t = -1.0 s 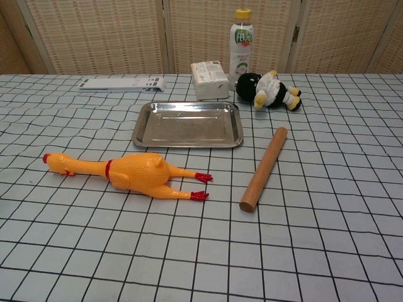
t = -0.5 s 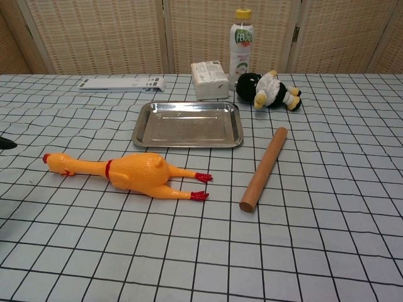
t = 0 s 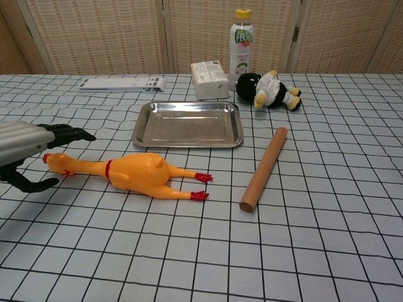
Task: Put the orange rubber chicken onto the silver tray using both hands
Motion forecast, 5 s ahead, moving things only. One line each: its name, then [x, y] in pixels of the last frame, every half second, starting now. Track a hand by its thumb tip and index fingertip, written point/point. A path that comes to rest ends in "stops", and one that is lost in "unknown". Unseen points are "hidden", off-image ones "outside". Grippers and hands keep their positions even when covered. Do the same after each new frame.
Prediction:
orange rubber chicken: [131, 174] [131, 174] [135, 174] [147, 161] [151, 146] [148, 136] [145, 129] [146, 124] [149, 129] [150, 133] [163, 117]
left robot hand: [59, 181]/[96, 138] [77, 184]/[111, 151] [86, 171]/[99, 159] [94, 151]/[106, 139] [96, 137]/[109, 125] [94, 129]/[108, 115] [92, 125]/[106, 110] [89, 120]/[103, 104] [94, 124]/[107, 109] [94, 125]/[108, 112] [106, 111]/[116, 98]
right robot hand: outside outside [402, 164]/[368, 84] [301, 172]/[259, 94] [203, 181]/[176, 113] [171, 170]/[160, 110] [169, 163]/[155, 102] [173, 171]/[147, 96] [167, 162]/[162, 104] [168, 168]/[162, 109] [223, 150]/[195, 76]

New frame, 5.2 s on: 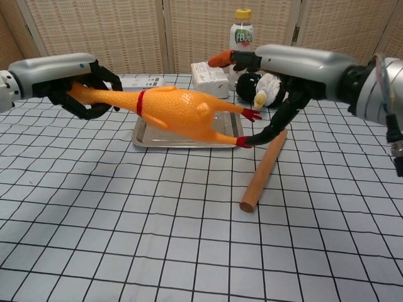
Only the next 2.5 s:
orange rubber chicken: [168, 111] [184, 104] [182, 109] [176, 115] stops
left robot hand: [110, 106]/[120, 92] [137, 102]/[145, 88] [145, 114]/[158, 95] [141, 116]/[160, 84] [130, 99]/[156, 57] outside
right robot hand: [246, 142]/[208, 62] [283, 119]/[249, 42] [291, 112]/[260, 39] [309, 111]/[278, 33] [346, 114]/[314, 25] outside

